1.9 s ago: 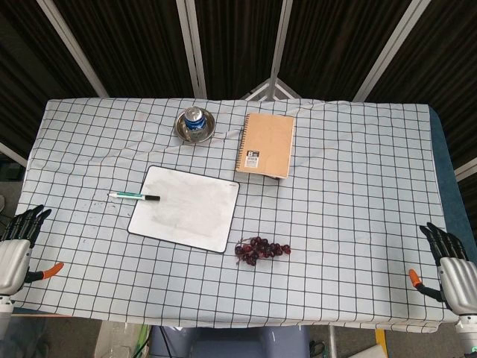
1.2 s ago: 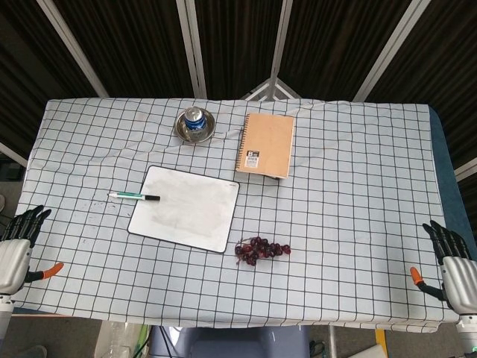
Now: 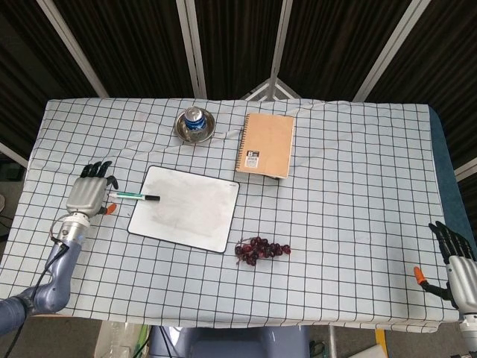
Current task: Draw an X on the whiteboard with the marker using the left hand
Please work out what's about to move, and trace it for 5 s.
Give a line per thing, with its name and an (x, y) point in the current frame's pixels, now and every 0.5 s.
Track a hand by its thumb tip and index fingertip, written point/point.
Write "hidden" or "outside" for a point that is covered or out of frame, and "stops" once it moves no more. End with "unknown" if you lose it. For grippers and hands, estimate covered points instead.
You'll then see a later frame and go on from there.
green and white marker with black cap: (133, 196) (133, 196) (133, 196) (137, 194) (159, 188) (200, 195) (207, 204) (208, 205) (203, 203) (186, 185) (179, 173)
left robot hand: (115, 204)/(116, 187) (133, 203)/(135, 189) (140, 201)/(142, 191) (143, 198)/(145, 190) (164, 192)/(164, 184) (203, 198)/(202, 189) (211, 207)/(209, 199) (211, 207)/(210, 200) (208, 205)/(207, 197) (190, 187)/(189, 180) (183, 175)/(181, 168)

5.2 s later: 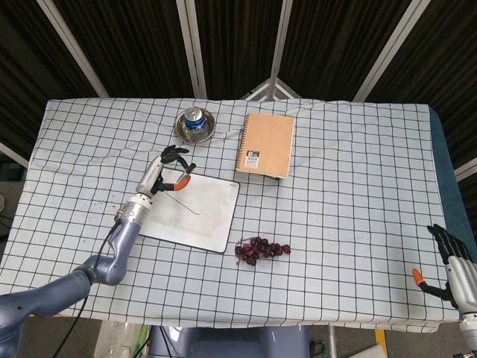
green and white marker with black cap: (184, 175) (203, 188) (208, 189) (206, 189) (192, 194) (172, 198) (180, 189) (202, 192) (211, 195) (211, 193) (203, 182)
left robot hand: (189, 176)/(186, 169) (207, 190)/(205, 183) (212, 191)/(210, 184) (210, 191)/(209, 184) (198, 195)/(196, 188) (177, 200)/(174, 193) (186, 191)/(183, 184) (207, 194)/(204, 187) (216, 196)/(214, 189) (216, 195)/(214, 187) (210, 183)/(207, 175)

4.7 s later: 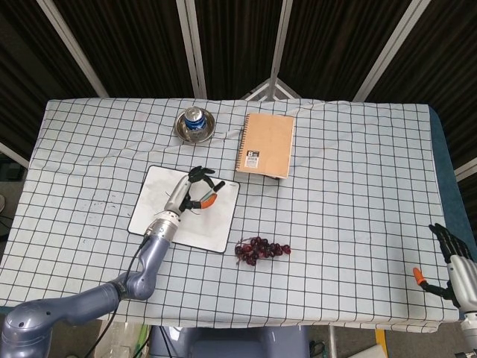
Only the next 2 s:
green and white marker with black cap: (210, 193) (198, 174) (150, 189) (118, 201) (127, 199)
left robot hand: (215, 195)/(213, 187) (206, 175)/(203, 167) (155, 193)/(156, 186) (127, 207)/(127, 198) (124, 214)/(125, 171)

